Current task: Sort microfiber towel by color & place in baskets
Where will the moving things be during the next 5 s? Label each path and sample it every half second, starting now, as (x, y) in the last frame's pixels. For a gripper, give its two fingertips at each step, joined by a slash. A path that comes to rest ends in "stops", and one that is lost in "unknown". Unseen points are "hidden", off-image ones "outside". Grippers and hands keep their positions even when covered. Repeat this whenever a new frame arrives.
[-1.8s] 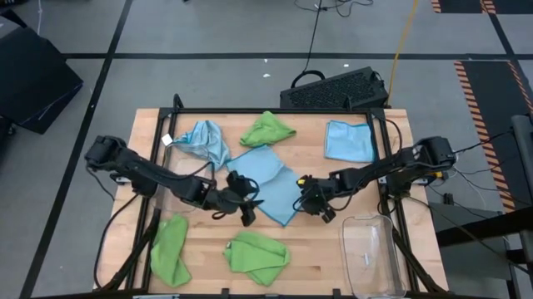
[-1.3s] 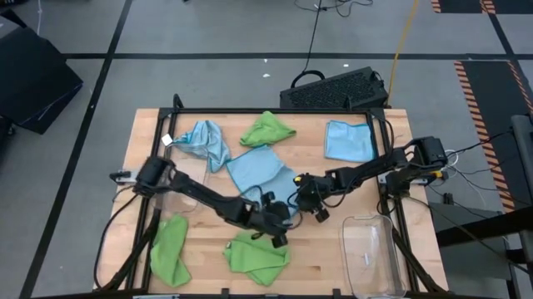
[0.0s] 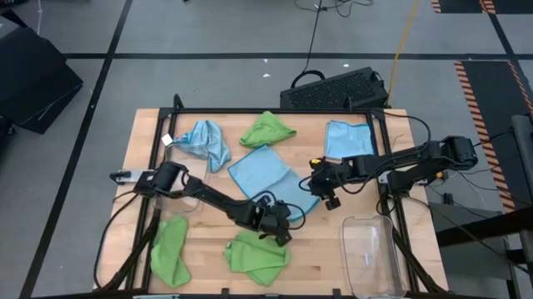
light blue microfiber towel: (273, 182) (273, 179) (268, 176) (262, 174) (258, 172) (252, 172) (249, 172) stops
robot's left gripper: (285, 220)/(285, 220) (286, 210)/(286, 210) (278, 185)/(278, 185) (261, 166)/(261, 166) (253, 162)/(253, 162) (238, 162)/(238, 162) (228, 167)/(229, 168) (236, 162)/(243, 166) (221, 147)/(230, 150) (216, 146)/(225, 150) (217, 147)/(225, 152)
robot's right gripper: (311, 193)/(308, 185) (312, 194)/(310, 186) (317, 196)/(315, 188) (318, 204)/(316, 196) (320, 196)/(318, 188) (321, 196)/(319, 188) (321, 196)/(319, 188) (298, 199)/(297, 191) (263, 171)/(266, 164) (253, 154)/(258, 149) (254, 154)/(258, 150)

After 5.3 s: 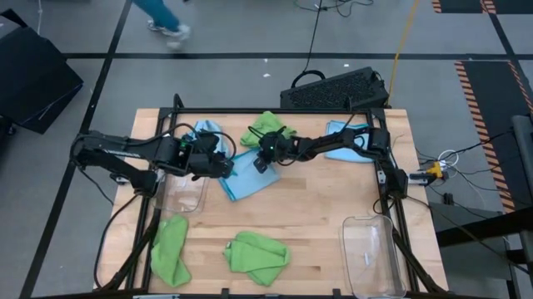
light blue microfiber towel: (247, 174) (248, 173) (250, 173) (251, 173) (252, 173) (286, 183) (292, 184) (292, 184) (289, 184) stops
robot's left gripper: (217, 148)/(225, 153) (217, 147)/(225, 152) (217, 145)/(225, 151) (217, 148)/(225, 153) (222, 151)/(230, 157) (239, 182)/(244, 189) (278, 187)/(281, 195) (296, 175)/(300, 183) (262, 177)/(265, 185) (268, 170)/(273, 178) (279, 177)/(283, 185)
robot's right gripper: (257, 155)/(258, 154) (259, 153)/(259, 153) (264, 150)/(264, 150) (259, 158)/(263, 153) (260, 186)/(263, 179) (303, 194)/(304, 187) (304, 188)/(306, 181) (307, 209)/(307, 201) (295, 213)/(296, 206) (296, 211)/(296, 203) (303, 174)/(306, 167)

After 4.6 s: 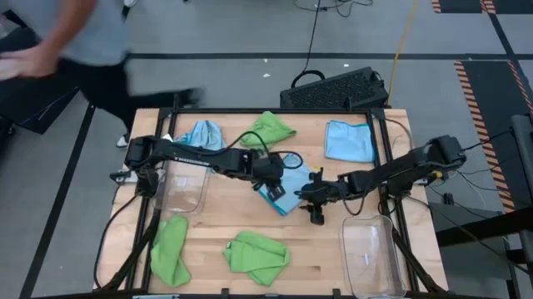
robot's left gripper: (279, 174)/(283, 182) (276, 177)/(280, 185) (265, 165)/(270, 174) (263, 179)/(267, 188) (262, 178)/(267, 187) (262, 180)/(267, 188) (260, 183)/(265, 192) (256, 183)/(261, 192) (256, 182)/(260, 192) (251, 192)/(255, 202) (248, 195)/(251, 205)
robot's right gripper: (299, 206)/(299, 198) (300, 170)/(303, 163) (286, 158)/(288, 151) (286, 160)/(288, 153) (285, 160)/(285, 159) (294, 155)/(294, 155) (292, 156)/(292, 154) (278, 183)/(278, 174) (274, 205)/(276, 196) (274, 204)/(277, 196) (279, 205)/(279, 203)

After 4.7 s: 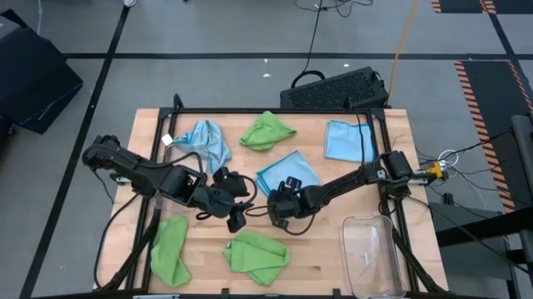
light blue microfiber towel: (288, 180) (288, 183) (289, 186) (289, 190) (288, 196) (290, 201) (292, 204) (293, 204) (294, 204) (297, 197) (298, 195)
robot's left gripper: (250, 195)/(254, 204) (246, 195)/(250, 205) (244, 195)/(248, 204) (244, 195)/(248, 205) (244, 196)/(248, 206) (248, 184)/(253, 193) (268, 193)/(272, 202) (280, 200)/(283, 209) (265, 208)/(269, 216) (275, 224)/(279, 231) (275, 189)/(282, 194)
robot's right gripper: (276, 205)/(279, 197) (282, 207)/(282, 206) (285, 214)/(285, 213) (287, 216)/(287, 216) (290, 221)/(290, 221) (298, 231)/(298, 231) (299, 226)/(302, 218) (315, 215)/(317, 208) (308, 199)/(311, 192) (301, 176)/(304, 170) (310, 172)/(314, 167)

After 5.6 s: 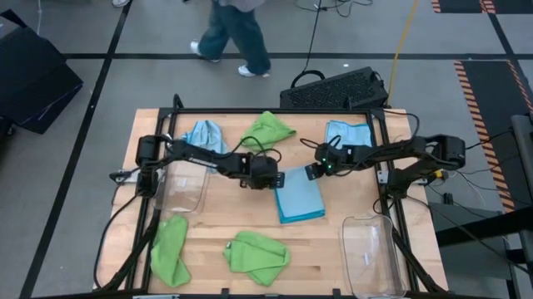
light blue microfiber towel: (298, 194) (298, 194) (298, 194) (298, 194) (298, 195) (298, 195) (297, 194) (294, 187) (286, 171) (289, 175) (292, 186)
robot's left gripper: (270, 186)/(278, 186) (269, 182)/(278, 180) (266, 171)/(276, 170) (270, 177)/(279, 176) (271, 179)/(277, 178) (274, 178)/(274, 178) (274, 175)/(274, 175) (272, 172)/(273, 172) (266, 153)/(266, 153) (269, 163)/(270, 163) (274, 183)/(274, 184)
robot's right gripper: (310, 171)/(316, 169) (303, 165)/(308, 163) (302, 164)/(307, 162) (301, 165)/(307, 163) (301, 166)/(307, 164) (307, 171)/(313, 167) (308, 170)/(310, 168) (301, 164)/(301, 164) (302, 151)/(302, 151) (303, 156)/(304, 156) (311, 182)/(312, 181)

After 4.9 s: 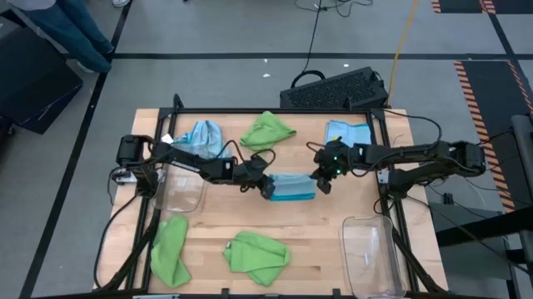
light blue microfiber towel: (291, 186) (294, 188) (295, 189) (295, 189) (294, 189) (293, 191) (291, 193) (287, 194) stops
robot's left gripper: (273, 181)/(273, 181) (272, 186)/(275, 190) (273, 180)/(278, 186) (257, 181)/(262, 187) (241, 177)/(245, 184) (234, 174)/(240, 182) (234, 185)/(238, 193) (242, 197)/(245, 207) (248, 200)/(252, 209) (262, 198)/(266, 207) (265, 211)/(268, 221)
robot's right gripper: (310, 177)/(310, 177) (311, 185)/(313, 181) (304, 193)/(306, 185) (282, 202)/(282, 191) (281, 202)/(280, 192) (279, 204)/(278, 198) (276, 199)/(276, 199) (270, 199)/(271, 197) (265, 200)/(266, 191) (277, 197)/(279, 189) (271, 203)/(272, 196)

